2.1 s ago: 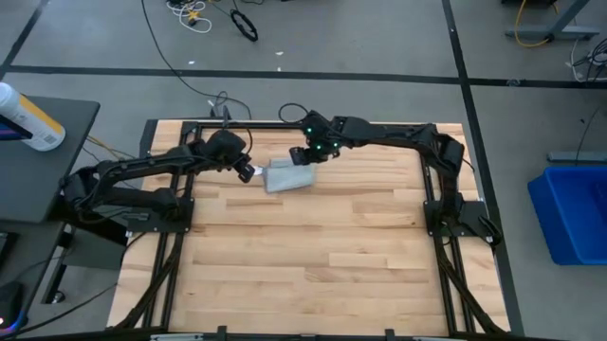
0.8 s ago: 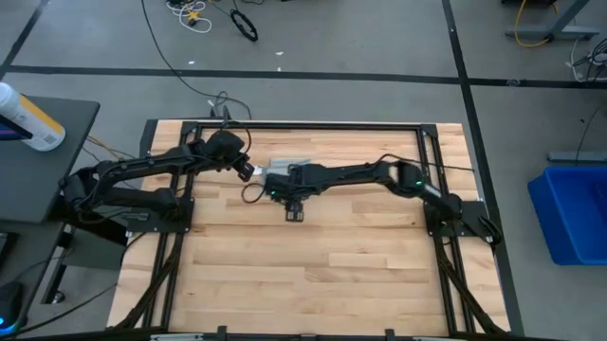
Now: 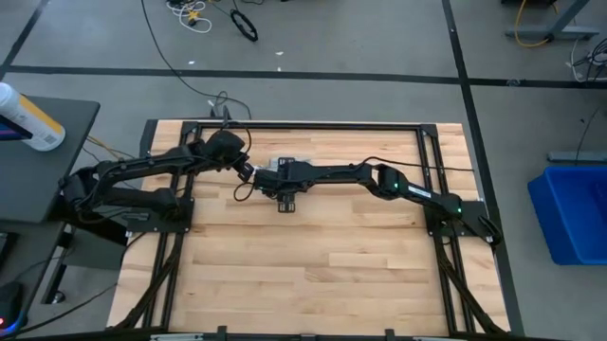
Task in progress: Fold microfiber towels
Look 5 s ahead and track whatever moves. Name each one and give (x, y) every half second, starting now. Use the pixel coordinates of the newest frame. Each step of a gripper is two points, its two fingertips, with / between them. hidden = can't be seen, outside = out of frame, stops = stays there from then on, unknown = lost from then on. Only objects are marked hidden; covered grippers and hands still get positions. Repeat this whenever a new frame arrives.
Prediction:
robot's left gripper: (247, 155)/(249, 157) (248, 155)/(250, 158) (248, 155)/(250, 157) (249, 156)/(251, 158) (250, 157)/(252, 159) (250, 157)/(252, 159) (250, 157)/(252, 159) (248, 157)/(249, 158) (248, 161)/(249, 163) (243, 169)/(246, 175) (255, 160)/(258, 171)
robot's right gripper: (284, 190)/(284, 179) (280, 185)/(280, 177) (282, 179)/(282, 179) (283, 182)/(283, 181) (284, 188)/(284, 182) (285, 179)/(285, 178) (286, 170)/(286, 170) (289, 160)/(289, 160) (291, 154)/(291, 154) (287, 164)/(287, 164) (284, 167)/(284, 167)

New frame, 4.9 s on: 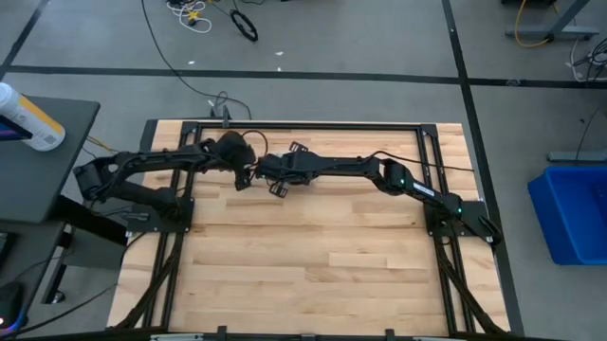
gray microfiber towel: (287, 169) (288, 171) (289, 173) (289, 174) (288, 175) (289, 175) (290, 176) (293, 178) (296, 178) (298, 175) (299, 175)
robot's left gripper: (252, 159)/(255, 170) (260, 169)/(262, 179) (239, 159)/(244, 169) (253, 160)/(259, 163) (261, 166)/(267, 166) (257, 179)/(263, 179) (267, 172)/(273, 170) (272, 184)/(279, 183) (276, 181)/(276, 181) (284, 165)/(285, 165) (282, 170)/(283, 170)
robot's right gripper: (285, 166)/(285, 166) (284, 166)/(284, 166) (279, 182)/(280, 179) (273, 177)/(279, 167) (281, 184)/(283, 178) (284, 183)/(286, 175) (283, 185)/(285, 179) stops

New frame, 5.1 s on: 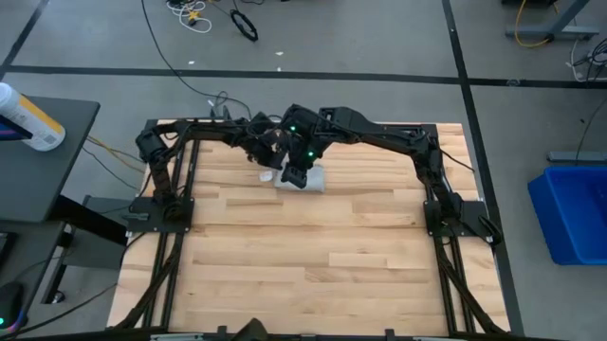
robot's left gripper: (282, 169)/(282, 170) (279, 164)/(286, 165) (262, 155)/(269, 155) (254, 141)/(260, 144) (254, 145)/(260, 148) (269, 159)/(274, 163) (283, 176)/(283, 176) (282, 183)/(282, 183) (283, 187)/(283, 187) (284, 187)/(284, 187) (287, 183)/(287, 183)
robot's right gripper: (281, 180)/(283, 175) (284, 166)/(291, 155) (307, 158)/(315, 149) (317, 189)/(327, 184) (316, 179)/(325, 181) (310, 172)/(318, 175) (310, 174)/(318, 176) (310, 176)/(317, 177) (310, 181)/(311, 181) (304, 168)/(304, 168) (295, 171)/(296, 171)

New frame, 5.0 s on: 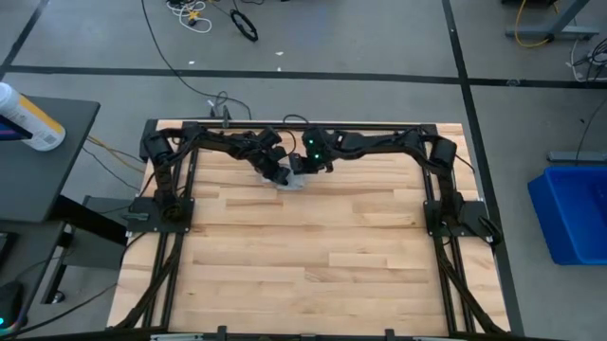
gray microfiber towel: (290, 174) (291, 173) (289, 173) (281, 176) (281, 175) (260, 175) (248, 173) (275, 167) (303, 160) (323, 155) (315, 155)
robot's left gripper: (287, 183)/(287, 183) (286, 174)/(286, 174) (287, 169)/(287, 169) (273, 142)/(273, 142) (262, 137)/(262, 137) (255, 136)/(255, 136) (248, 133)/(248, 133) (242, 132)/(242, 132) (242, 132)/(242, 132) (242, 134)/(242, 134) (241, 139)/(241, 139)
robot's right gripper: (295, 171)/(296, 171) (298, 170)/(299, 170) (296, 170)/(297, 170) (290, 170)/(291, 170) (295, 173)/(296, 174) (275, 173)/(276, 173) (253, 172)/(253, 172) (288, 174)/(289, 174) (332, 161)/(333, 161) (336, 151)/(337, 151) (324, 163)/(324, 162)

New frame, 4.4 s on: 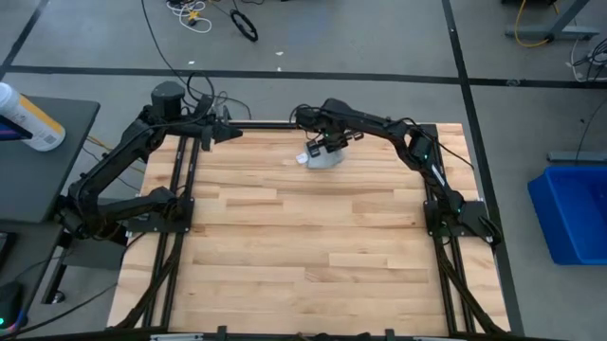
gray microfiber towel: (324, 155) (316, 155) (308, 154) (300, 153) (295, 153) (290, 152) (287, 152) (295, 154) (302, 156) (305, 153) (305, 150)
robot's left gripper: (242, 133)/(242, 133) (241, 138)/(241, 138) (241, 141)/(241, 141) (240, 143)/(240, 143) (240, 145)/(240, 145) (239, 145)/(239, 145) (239, 150)/(239, 150) (270, 177)/(270, 177) (287, 172)/(287, 172) (290, 162)/(290, 162) (298, 163)/(298, 163)
robot's right gripper: (337, 149)/(338, 149) (330, 163)/(330, 162) (322, 159)/(323, 159) (308, 152)/(309, 152) (299, 147)/(299, 147) (282, 134)/(283, 134) (305, 156)/(306, 156) (312, 156)/(313, 155) (315, 155)/(316, 155) (315, 146)/(316, 146) (315, 143)/(315, 143)

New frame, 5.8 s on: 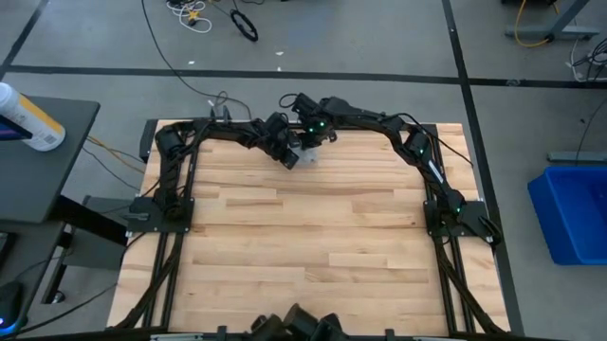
robot's left gripper: (294, 161)/(294, 161) (292, 160)/(292, 160) (293, 160)/(293, 160) (292, 150)/(292, 150) (288, 130)/(288, 130) (281, 111)/(281, 111) (270, 107)/(270, 107) (265, 107)/(265, 107) stops
robot's right gripper: (302, 149)/(303, 149) (300, 147)/(307, 147) (296, 145)/(304, 144) (297, 130)/(306, 131) (310, 133)/(311, 133) (303, 144)/(303, 144) (294, 148)/(294, 148) (295, 145)/(295, 145) (299, 154)/(299, 154) (292, 156)/(292, 156) (296, 137)/(296, 137)

